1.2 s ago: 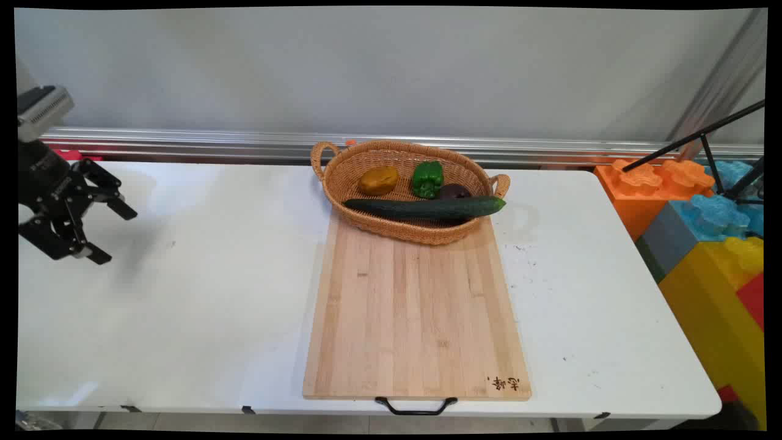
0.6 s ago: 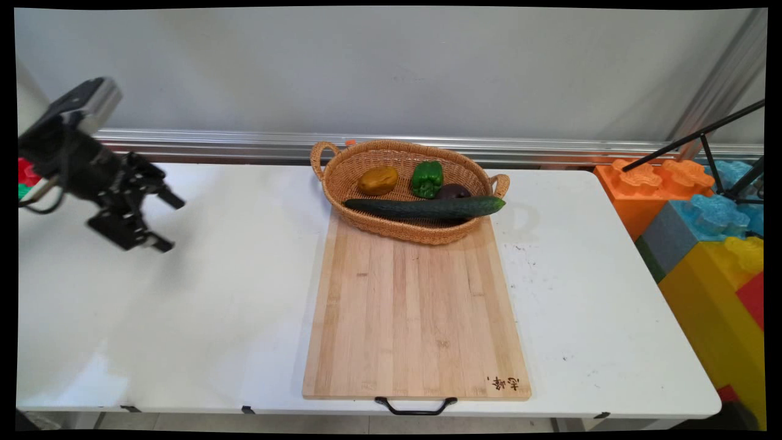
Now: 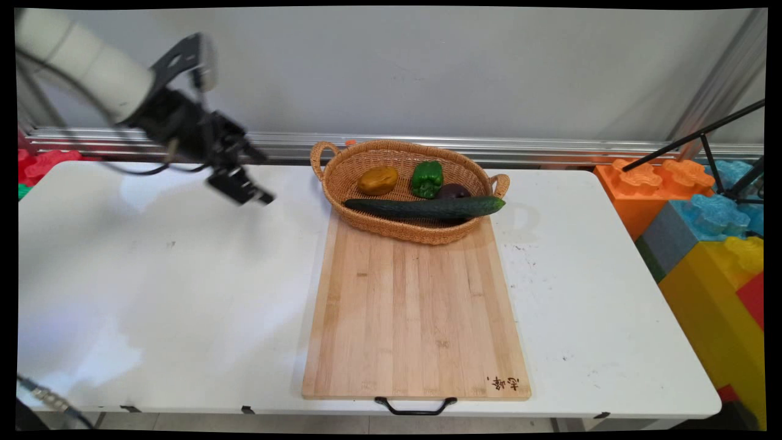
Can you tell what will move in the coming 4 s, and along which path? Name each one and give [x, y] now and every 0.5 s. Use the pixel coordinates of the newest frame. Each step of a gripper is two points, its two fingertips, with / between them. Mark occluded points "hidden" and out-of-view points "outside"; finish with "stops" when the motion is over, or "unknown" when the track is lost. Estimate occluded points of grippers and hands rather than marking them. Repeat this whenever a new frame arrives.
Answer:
yellow potato: [378, 181] [378, 181] [378, 181] [378, 181] [378, 181] [377, 174] [384, 154] [413, 157] [441, 207]
robot gripper: [270, 200]/[265, 160] [331, 163]/[318, 126] [364, 159]/[348, 127] [374, 170]/[360, 143] [383, 181]/[372, 159] [389, 182]/[380, 163] [397, 163]/[388, 142] [426, 168]/[416, 144] [452, 224]/[446, 193]

